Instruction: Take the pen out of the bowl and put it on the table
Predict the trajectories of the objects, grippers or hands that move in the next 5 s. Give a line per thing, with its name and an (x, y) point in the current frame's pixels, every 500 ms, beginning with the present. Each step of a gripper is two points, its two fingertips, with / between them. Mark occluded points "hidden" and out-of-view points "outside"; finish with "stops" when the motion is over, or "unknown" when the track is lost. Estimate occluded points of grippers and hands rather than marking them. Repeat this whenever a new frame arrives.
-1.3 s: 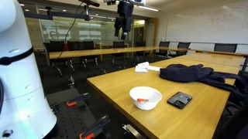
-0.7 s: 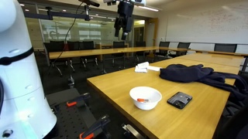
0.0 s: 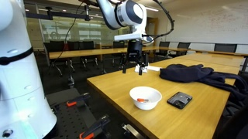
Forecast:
pen with orange cap: (143, 100) (143, 100) (143, 100) (143, 100) (143, 100) (143, 100) (147, 102) (146, 101) (147, 100) (147, 90) (142, 78)
gripper: (139, 74)/(125, 73) (149, 86)/(132, 84) (151, 89)/(134, 85) (156, 91)/(139, 89) (151, 97)/(144, 96) (145, 99)/(144, 99) (149, 100)/(139, 98) (153, 100)/(142, 99) (149, 104)/(146, 104) (149, 94)/(146, 94) (143, 80)/(140, 81)

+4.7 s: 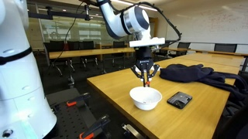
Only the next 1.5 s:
pen with orange cap: (147, 83) (137, 76) (128, 79) (126, 86)
gripper: (148, 87)/(145, 87) (137, 76)/(135, 76) (128, 78)/(127, 78) (135, 77)/(127, 78)

